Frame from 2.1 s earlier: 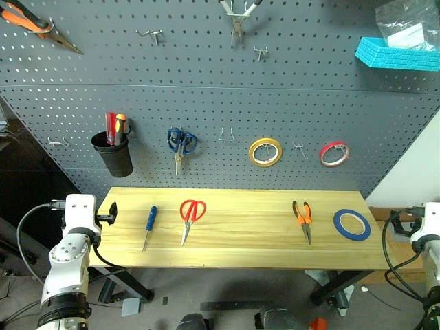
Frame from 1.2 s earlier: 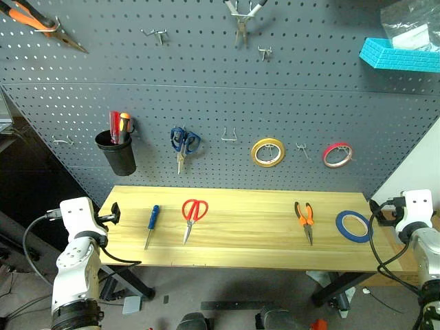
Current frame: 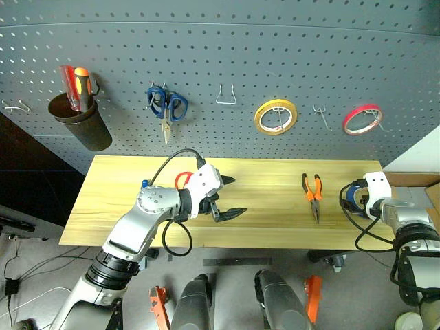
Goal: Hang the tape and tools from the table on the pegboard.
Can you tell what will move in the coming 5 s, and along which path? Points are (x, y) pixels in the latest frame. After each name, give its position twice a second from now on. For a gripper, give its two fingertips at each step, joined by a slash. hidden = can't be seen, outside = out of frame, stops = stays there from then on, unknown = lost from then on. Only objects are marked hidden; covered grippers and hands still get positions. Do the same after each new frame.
blue tape roll: (364, 200) (363, 201) (348, 183) (336, 157) (327, 128) (314, 123) (302, 123) (303, 122) (303, 121) (307, 125) (307, 126)
small orange-handled pliers: (313, 197) (313, 197) (310, 195) (307, 192) (305, 191) (304, 191) (304, 190) (306, 190) (304, 190) (300, 188) (275, 176)
left gripper: (247, 209)/(236, 180) (249, 213)/(238, 183) (250, 208)/(239, 178) (253, 200)/(241, 170) (257, 185)/(242, 155) (246, 184)/(232, 155) (231, 191)/(220, 163) (233, 203)/(225, 174) (234, 204)/(225, 176) (226, 200)/(214, 175) (206, 188)/(186, 167)
right gripper: (343, 202)/(367, 195) (340, 204)/(357, 198) (330, 190)/(340, 185) (316, 172)/(328, 167) (305, 148)/(317, 140) (296, 161)/(311, 150) (289, 189)/(309, 175) (295, 192)/(317, 189) (299, 194)/(311, 192) (296, 194)/(304, 192) (270, 184)/(280, 181)

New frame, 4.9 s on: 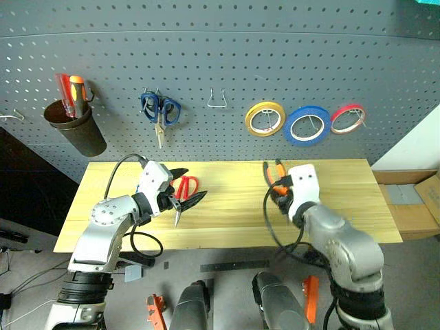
blue tape roll: (307, 126) (305, 124) (315, 129) (327, 136) (327, 136) (325, 137) (324, 138) stops
small orange-handled pliers: (279, 186) (256, 135) (217, 81) (212, 56) (230, 54) (234, 70) (238, 86) (241, 98) stops
red-handled scissors: (183, 196) (181, 196) (187, 195) (195, 193) stops
blue-handled screwdriver: hidden (137, 206) (142, 205) (151, 201) stops
left gripper: (208, 191)/(189, 170) (199, 176)/(176, 158) (174, 163)/(146, 145) (182, 158)/(154, 140) (190, 155)/(164, 135) (192, 154)/(166, 134) (194, 154)/(168, 134) (194, 157)/(167, 138) (183, 194)/(153, 185) (194, 209)/(164, 203) (190, 206)/(175, 202)
right gripper: (274, 194)/(284, 191) (252, 144)/(263, 140) (213, 94)/(224, 89) (208, 71)/(220, 67) (223, 66)/(237, 63) (225, 90)/(243, 85) (227, 114)/(248, 108) (227, 139)/(254, 132) (209, 188)/(230, 166) (202, 209)/(220, 181) (203, 208)/(222, 180)

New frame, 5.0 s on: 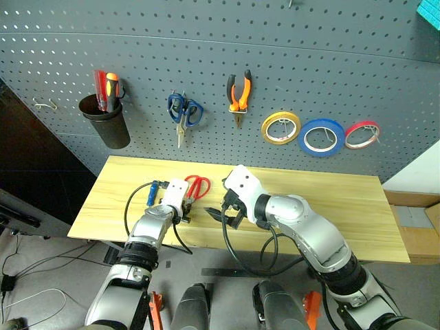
blue tape roll: (322, 138) (319, 136) (319, 136) (318, 136) (318, 136) (317, 136) (315, 135) (313, 134) (313, 133) (311, 129) (311, 129)
small orange-handled pliers: (239, 98) (236, 98) (236, 98) (235, 98) (234, 98) (233, 98) (231, 97) (229, 97) (227, 96) (222, 92) (222, 92)
red-handled scissors: (194, 195) (190, 191) (166, 187) (155, 141) (172, 129) (179, 126) (175, 123) (171, 121) (168, 120) (164, 118) (162, 118)
blue-handled screwdriver: (151, 201) (148, 202) (148, 202) (148, 202) (148, 202) (147, 202) (145, 203) (144, 204) (142, 204) (143, 201) (131, 208)
left gripper: (190, 206)/(175, 202) (186, 203)/(181, 201) (162, 201)/(157, 200) (153, 162)/(146, 160) (167, 148)/(160, 146) (173, 154)/(163, 151) (169, 180)/(148, 176) (164, 205)/(133, 201) (154, 199)/(124, 197) (148, 192)/(138, 190) (134, 197)/(127, 197)
right gripper: (203, 208)/(222, 180) (209, 208)/(228, 180) (226, 202)/(243, 172) (229, 197)/(245, 164) (223, 175)/(243, 143) (218, 170)/(240, 140) (212, 179)/(235, 153) (206, 189)/(229, 167) (192, 199)/(213, 176) (194, 196)/(212, 173) (193, 191)/(214, 163)

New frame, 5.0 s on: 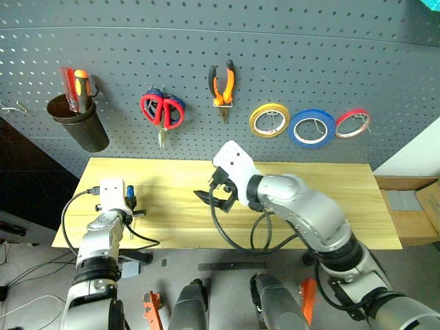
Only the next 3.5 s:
blue tape roll: (311, 129) (316, 130) (315, 130) (313, 130) (313, 133) (310, 138) (304, 146) (299, 154)
small orange-handled pliers: (222, 92) (228, 92) (227, 92) (226, 93) (227, 94) (227, 102) (226, 113) (226, 125)
red-handled scissors: (162, 118) (167, 117) (167, 117) (165, 118) (168, 118) (171, 125) (174, 135) (178, 144)
blue-handled screwdriver: (131, 208) (106, 152) (66, 50) (67, 48) (81, 100) (89, 119) (99, 128) (109, 138)
left gripper: (134, 197)/(127, 197) (112, 137)/(101, 137) (71, 38)/(54, 37) (70, 29)/(48, 27) (72, 49)/(25, 48) (97, 84)/(45, 83) (135, 136)/(89, 134) (174, 187)/(133, 184)
right gripper: (193, 191)/(214, 163) (199, 168)/(217, 131) (200, 157)/(218, 118) (204, 153)/(222, 115) (205, 150)/(224, 113) (220, 159)/(242, 128) (245, 175)/(270, 154) (271, 191)/(298, 179)

